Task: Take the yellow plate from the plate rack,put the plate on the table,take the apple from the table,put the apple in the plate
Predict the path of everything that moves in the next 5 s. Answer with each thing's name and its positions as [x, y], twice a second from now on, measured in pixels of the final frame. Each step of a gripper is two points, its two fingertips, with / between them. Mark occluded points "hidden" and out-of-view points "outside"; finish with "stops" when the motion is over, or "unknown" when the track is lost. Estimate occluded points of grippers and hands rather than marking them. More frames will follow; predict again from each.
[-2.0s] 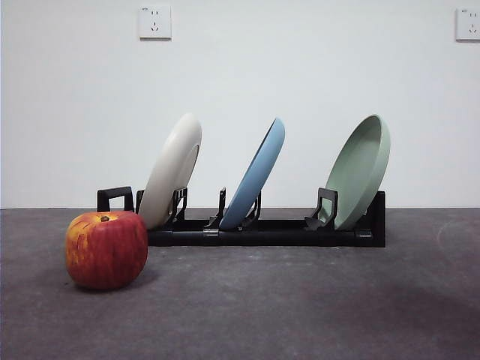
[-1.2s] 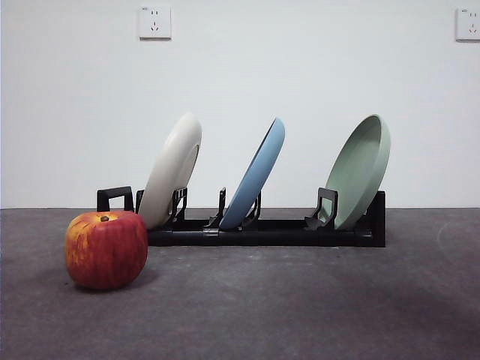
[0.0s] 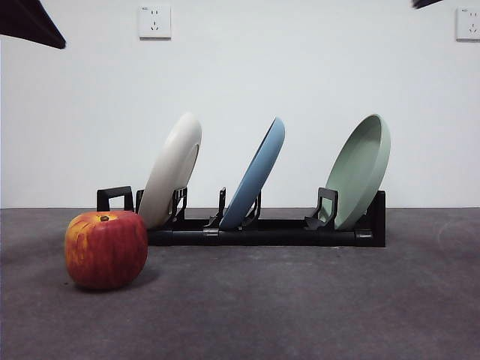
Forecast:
pale cream plate: [171, 171] [171, 171] [171, 171] [171, 171] [169, 151] [149, 50] [170, 18] [243, 144] [293, 285] stops
left gripper: [63, 48]/[65, 43] [102, 55]/[123, 38] [161, 76]/[180, 61] [180, 123]/[200, 113] [192, 101]/[196, 99] [179, 6]/[183, 4] outside [311, 114]/[321, 113] [360, 311]/[373, 322] [353, 306]/[379, 326] [323, 137]/[368, 140]
right gripper: [412, 1]/[415, 7] [386, 20]/[419, 47] [383, 17]/[419, 48] [383, 18]/[420, 49] [384, 20]/[422, 50] [389, 22]/[427, 47] outside outside outside outside outside

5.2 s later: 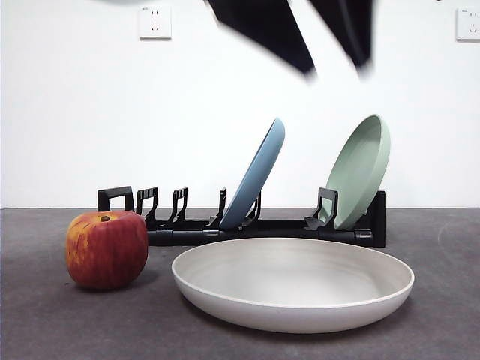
red apple: [107, 250] [107, 250] [107, 250] [107, 250] [107, 250] [148, 126] [256, 36] [343, 77] [319, 178] [300, 249] [306, 253]
right gripper: outside outside [169, 0]/[221, 24] [90, 117]/[167, 132] [57, 245]/[144, 235] [99, 135]/[180, 138] [211, 43]/[286, 51] [302, 89]/[374, 85] [278, 196]/[349, 185] [259, 268]/[331, 252] [262, 271]/[338, 257]

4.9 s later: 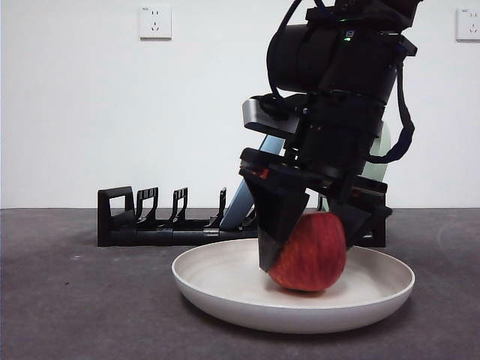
left gripper: outside outside outside outside outside [45, 91]/[50, 83] [35, 106]/[41, 97] outside outside outside outside
right gripper: [265, 271]/[336, 255] [256, 273]/[343, 261] [248, 173]/[320, 188] [300, 77]/[340, 89] [359, 50]/[362, 56] [405, 97]/[408, 105] [406, 101]/[410, 109] [405, 101]/[409, 109] [407, 101]/[410, 110] [407, 101]/[411, 110] [413, 103]/[416, 111]

